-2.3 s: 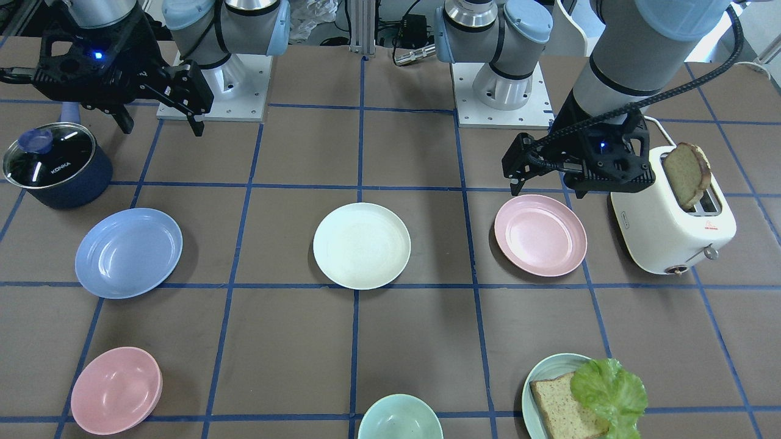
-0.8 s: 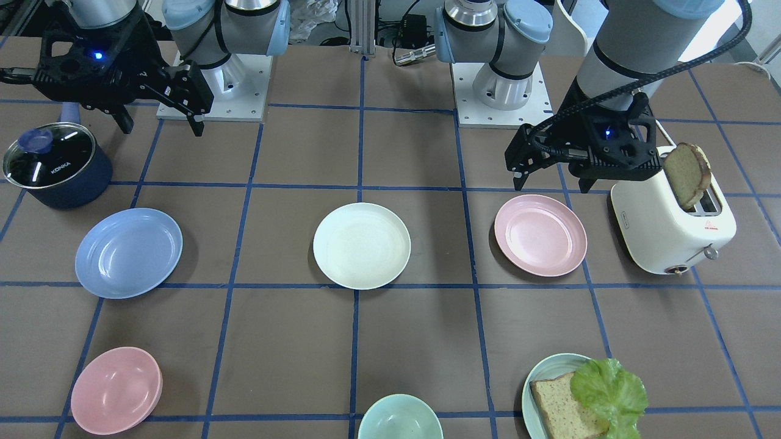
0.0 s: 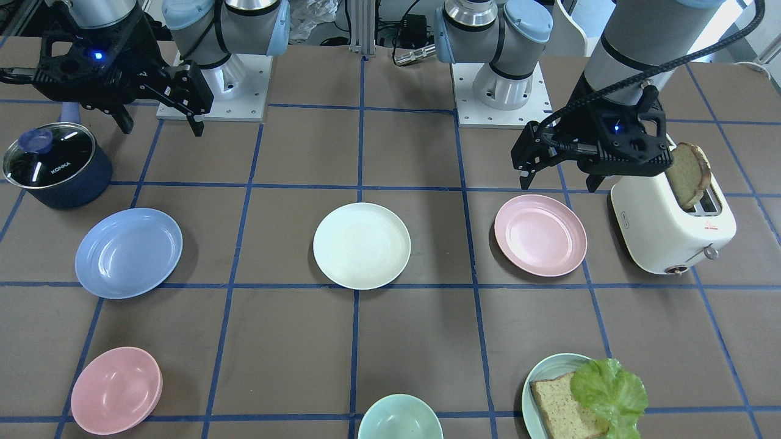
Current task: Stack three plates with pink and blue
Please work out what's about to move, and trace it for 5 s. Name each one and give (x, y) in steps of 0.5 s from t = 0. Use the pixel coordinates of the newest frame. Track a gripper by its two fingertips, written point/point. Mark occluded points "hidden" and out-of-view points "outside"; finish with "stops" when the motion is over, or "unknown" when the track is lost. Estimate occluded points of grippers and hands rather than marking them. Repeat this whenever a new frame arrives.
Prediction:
robot's left gripper: (586, 188)/(526, 186) (588, 188)/(527, 186) (589, 191)/(527, 188) (588, 187)/(526, 184) (584, 190)/(522, 186) (580, 194)/(520, 191) (556, 203)/(502, 201) (542, 212)/(491, 214) (526, 218)/(482, 220) (514, 217)/(476, 219) (512, 218)/(477, 221)

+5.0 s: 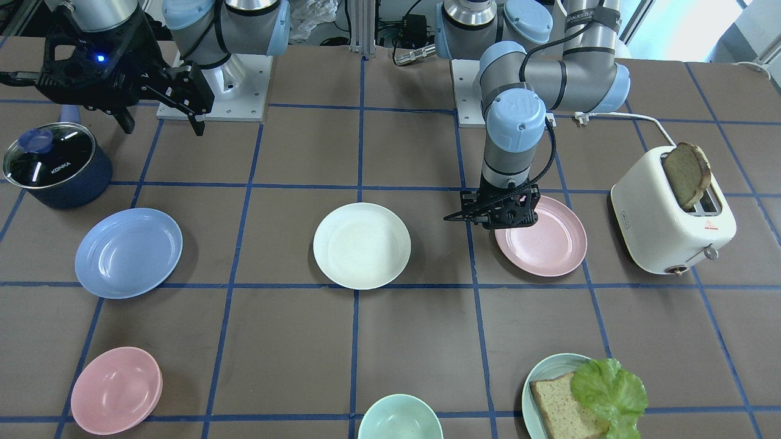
pink plate: (541, 235) (541, 235) (541, 235) (541, 235) (545, 236) (549, 236) (522, 240) (483, 244) (447, 246) (416, 239) (384, 232)
robot's left gripper: (511, 218)/(477, 221) (514, 219)/(481, 223) (510, 223)/(482, 227) (509, 231)/(484, 235) (506, 236)/(492, 238) (505, 238)/(504, 238) (492, 241)/(491, 241) (448, 245)/(446, 245) (392, 231)/(391, 231) (351, 215)/(350, 215) (334, 214)/(332, 214)

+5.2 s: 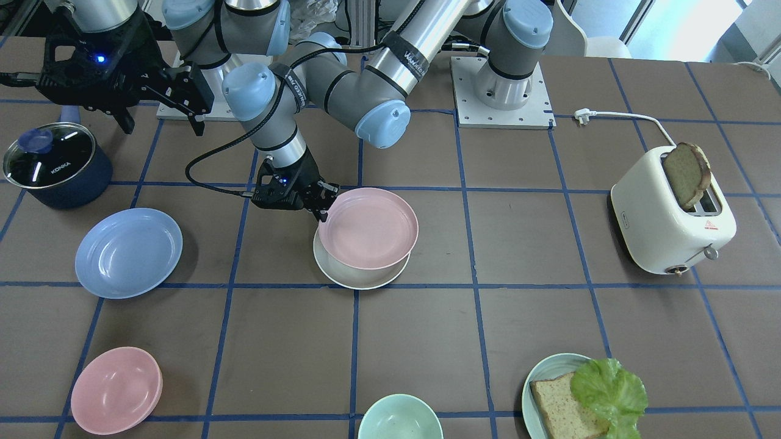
pink plate: (369, 228) (367, 230) (365, 232) (364, 236) (366, 242) stops
robot's left gripper: (324, 219)/(323, 219) (315, 224)/(313, 224) (318, 224)/(316, 223) (323, 228)/(322, 227) (325, 232)/(321, 232) (327, 236)/(303, 234) (340, 236)/(307, 233) (384, 236)/(335, 229) (441, 228)/(383, 220) (499, 218)/(435, 211) (540, 210)/(474, 203)
robot's right gripper: (201, 134)/(137, 132) (199, 136)/(135, 135) (182, 140)/(117, 139) (119, 158)/(54, 159) (92, 180)/(27, 185) (83, 215)/(27, 224) (71, 249)/(23, 257) (85, 254)/(42, 262) (86, 255)/(69, 258) (88, 255)/(83, 256) (82, 256)/(80, 256)

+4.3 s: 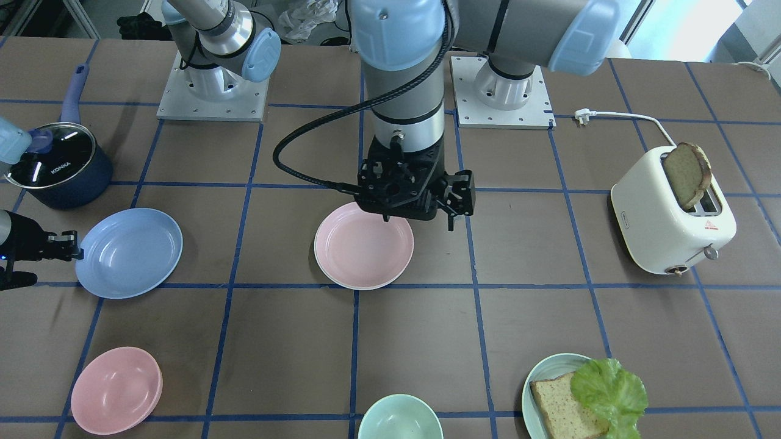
blue plate: (128, 252) (130, 252) (144, 254) (189, 255) (252, 249) (315, 243) (365, 238) stops
robot's left gripper: (475, 222)/(414, 214) (526, 215)/(461, 207) (555, 204)/(489, 195) (571, 188)/(504, 178) (580, 181)/(513, 172) (584, 182)/(517, 174) (586, 186)/(519, 178) (581, 187)/(516, 179) (580, 187)/(515, 179) (581, 185)/(516, 176) (577, 181)/(513, 172)
robot's right gripper: (87, 255)/(80, 256) (85, 254)/(84, 254) (86, 260)/(84, 260) (147, 261)/(145, 262) (253, 253)/(252, 254) (309, 248)/(307, 248) (319, 243)/(317, 243) (327, 247)/(293, 258) (285, 261)/(226, 275) (203, 214)/(130, 221) (188, 176)/(117, 181)

